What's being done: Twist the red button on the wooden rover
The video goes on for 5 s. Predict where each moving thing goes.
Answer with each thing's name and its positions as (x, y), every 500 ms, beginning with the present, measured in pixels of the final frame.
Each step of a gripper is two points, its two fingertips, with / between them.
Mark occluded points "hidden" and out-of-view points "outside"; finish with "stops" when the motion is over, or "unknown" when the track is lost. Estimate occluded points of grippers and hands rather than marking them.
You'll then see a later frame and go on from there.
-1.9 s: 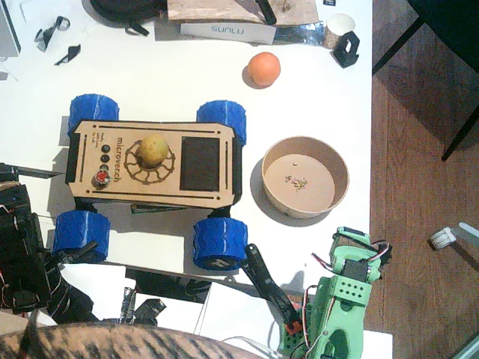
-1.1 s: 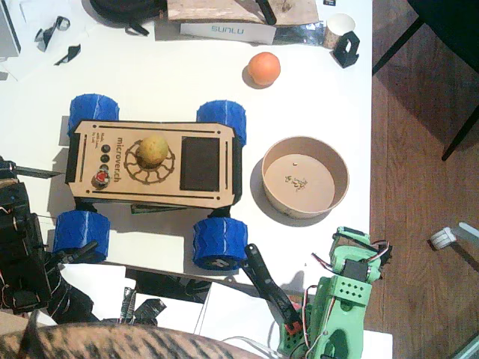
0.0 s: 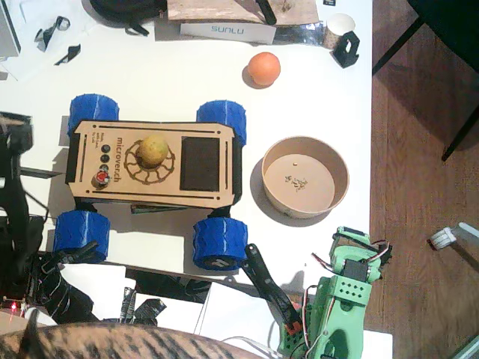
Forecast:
left gripper: (13, 162)/(22, 162) (44, 151)/(52, 153) (61, 154)/(69, 157) (75, 159)/(83, 161) (85, 165)/(93, 168) (90, 170)/(98, 171) (93, 173)/(101, 171) (95, 177)/(103, 173) (96, 173)/(105, 166) (96, 174)/(106, 166) (97, 181)/(106, 169)

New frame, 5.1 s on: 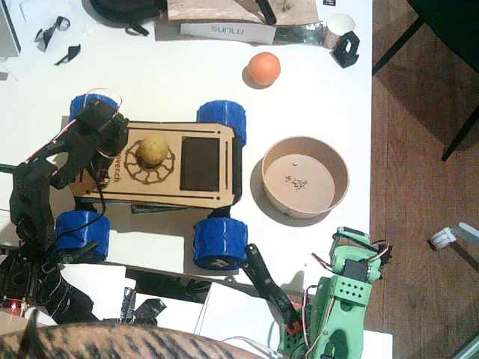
left gripper: (97, 182)/(106, 170) (99, 185)/(106, 171) (100, 186)/(106, 171) (100, 186)/(106, 171) (100, 186)/(105, 171) (104, 185)/(102, 170) (109, 184)/(99, 170) (112, 181)/(96, 171) (112, 180)/(96, 172) (113, 180)/(96, 172) (115, 185)/(95, 174)

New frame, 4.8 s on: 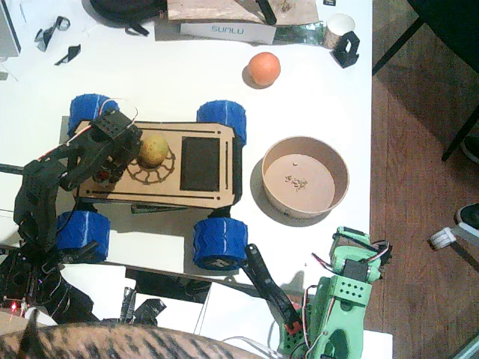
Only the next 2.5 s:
left gripper: (113, 181)/(95, 171) (119, 191)/(96, 178) (117, 168)/(97, 159) (84, 177)/(74, 170) (51, 185)/(51, 181) (18, 193)/(28, 193)

